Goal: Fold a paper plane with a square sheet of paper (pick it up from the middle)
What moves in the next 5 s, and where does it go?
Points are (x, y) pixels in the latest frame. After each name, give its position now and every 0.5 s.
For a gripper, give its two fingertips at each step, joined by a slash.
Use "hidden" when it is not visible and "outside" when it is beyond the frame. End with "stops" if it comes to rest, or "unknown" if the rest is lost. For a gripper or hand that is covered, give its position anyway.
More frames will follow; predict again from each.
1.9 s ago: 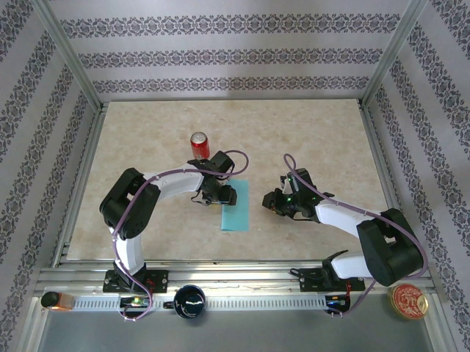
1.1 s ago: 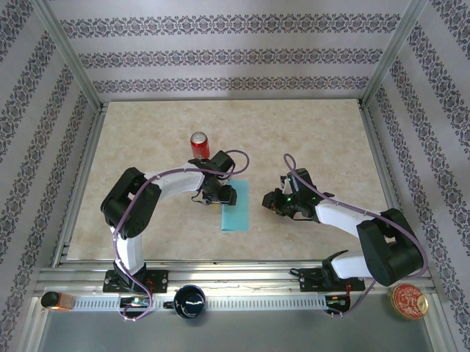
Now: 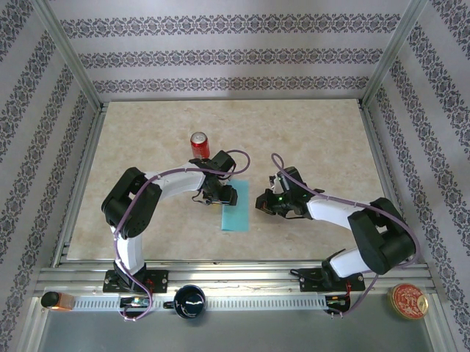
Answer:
robot's left gripper: (220, 202)/(232, 203) (220, 202)/(232, 203) (220, 202)/(232, 203) (220, 202)/(232, 203) (220, 202)/(232, 203) (220, 202)/(232, 203) (220, 202)/(232, 203) (221, 186)/(228, 185) (234, 195)/(234, 195) (228, 206)/(228, 205) (229, 201)/(229, 201)
robot's right gripper: (255, 206)/(255, 206) (255, 204)/(255, 204) (257, 202)/(257, 202) (255, 204)/(255, 204) (243, 203)/(243, 203) (239, 205)/(239, 205) (240, 206)/(240, 207) stops

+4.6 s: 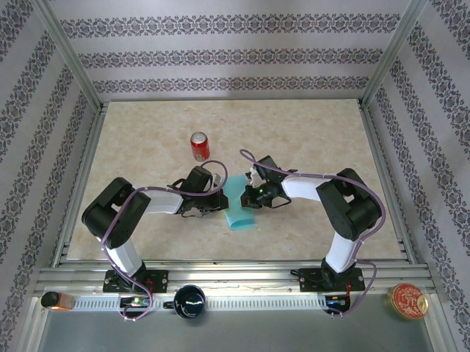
robot's left gripper: (228, 205)/(228, 205) (231, 200)/(232, 200) (230, 212)/(230, 212) (232, 208)/(233, 208) (230, 221)/(231, 221) (229, 218)/(230, 218) (232, 226)/(234, 225) (229, 233)/(230, 233) (230, 197)/(231, 196) stops

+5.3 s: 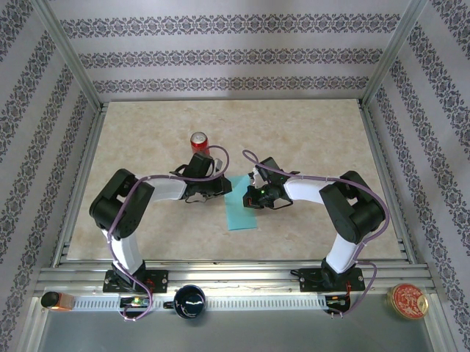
robot's left gripper: (229, 190)/(231, 189) (228, 191)/(228, 191) (231, 183)/(232, 183) (228, 185)/(228, 185) (225, 182)/(226, 182) (222, 180)/(223, 180) (216, 175)/(216, 175) (228, 195)/(228, 195) (230, 196)/(230, 196) (230, 191)/(230, 191) (228, 186)/(228, 186)

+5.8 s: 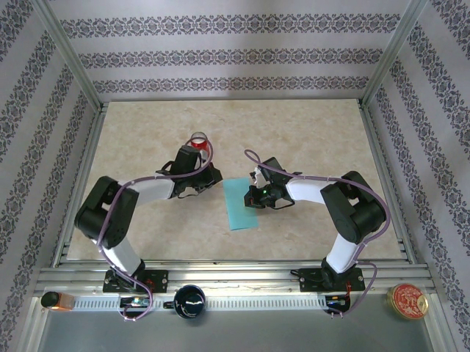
robot's left gripper: (222, 178)/(222, 178) (234, 204)/(234, 204) (230, 211)/(230, 211) (233, 201)/(233, 201) (229, 206)/(230, 205) (240, 217)/(240, 217) (237, 229)/(238, 229) (234, 210)/(235, 209) (231, 186)/(232, 186) stops
robot's right gripper: (246, 205)/(246, 205) (246, 205)/(246, 205) (246, 205)/(247, 205) (246, 205)/(247, 205) (246, 205)/(247, 205) (246, 205)/(247, 205) (247, 205)/(247, 206) (247, 204)/(248, 204) (266, 199)/(268, 200) (264, 209)/(269, 211) (256, 218)/(262, 221)

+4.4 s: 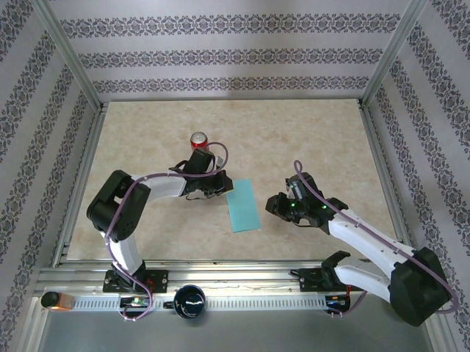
robot's left gripper: (232, 188)/(233, 188) (230, 185)/(231, 184) (229, 186)/(230, 186) (229, 186)/(230, 186) (230, 186)/(230, 186) (234, 186)/(237, 185) (229, 176)/(236, 175) (226, 189)/(235, 193) (241, 215)/(250, 227) (246, 216)/(254, 231) (250, 215)/(255, 226)
robot's right gripper: (267, 207)/(271, 209) (257, 216)/(263, 219) (254, 221)/(262, 225) (252, 220)/(260, 224) (249, 211)/(255, 215) (248, 206)/(252, 209) (248, 205)/(248, 205) stops

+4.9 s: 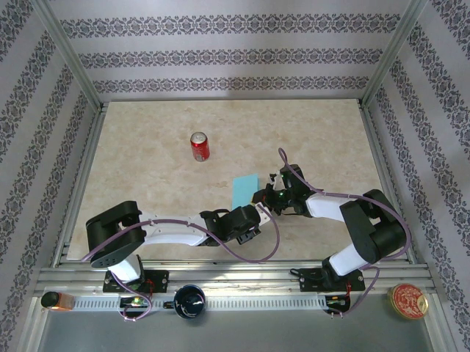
robot's left gripper: (250, 215)/(256, 227) (251, 217)/(254, 224) (252, 220)/(253, 220) (253, 218)/(254, 218) (247, 212)/(248, 212) stops
robot's right gripper: (250, 202)/(250, 202) (251, 203)/(251, 203) (251, 203)/(251, 203) (252, 201)/(254, 203) (261, 201)/(266, 205) (259, 215)/(259, 216) (256, 222)/(257, 222) (260, 220)/(260, 220) (254, 217)/(254, 217) stops

